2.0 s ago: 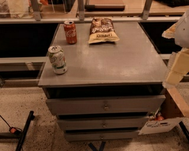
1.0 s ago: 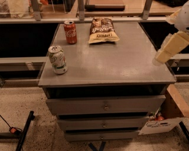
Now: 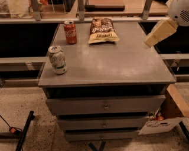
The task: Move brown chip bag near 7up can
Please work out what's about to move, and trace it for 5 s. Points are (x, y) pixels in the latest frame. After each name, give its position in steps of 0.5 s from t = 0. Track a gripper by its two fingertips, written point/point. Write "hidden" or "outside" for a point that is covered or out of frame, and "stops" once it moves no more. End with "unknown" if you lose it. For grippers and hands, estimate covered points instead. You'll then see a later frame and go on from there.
robot gripper with yellow fingers: (144, 46)/(166, 4) (131, 41)/(156, 4) (114, 36)/(142, 8) (104, 33)/(133, 13) (103, 29)/(132, 11) (103, 28)/(130, 12) (101, 29)/(126, 15) (104, 34)/(125, 19) (105, 39)/(125, 23) (105, 43)/(124, 27) (103, 41)/(117, 29)

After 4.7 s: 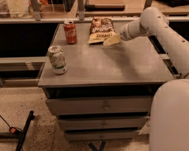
brown chip bag: (103, 31) (101, 30) (98, 29) (98, 29) (102, 33) (106, 38) (106, 39) (106, 42) (105, 45) (99, 51) (96, 54)
robot gripper with yellow fingers: (105, 44)/(124, 28) (103, 40)/(114, 30) (101, 35)/(103, 32) (100, 34)/(101, 32) (104, 39)/(106, 37) (108, 44)/(110, 41) (108, 46)/(109, 43) (108, 49)/(109, 45) (107, 53)/(108, 48) (103, 59)/(103, 55) (101, 62)/(101, 58)

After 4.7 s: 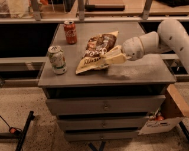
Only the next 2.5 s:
brown chip bag: (98, 53) (95, 55) (93, 56) (91, 57) (89, 57) (88, 57)
robot gripper with yellow fingers: (101, 61)/(101, 57) (100, 63)/(100, 58) (100, 64)/(100, 60) (99, 65)/(99, 61) (105, 70)/(99, 56) (111, 75)/(99, 52)

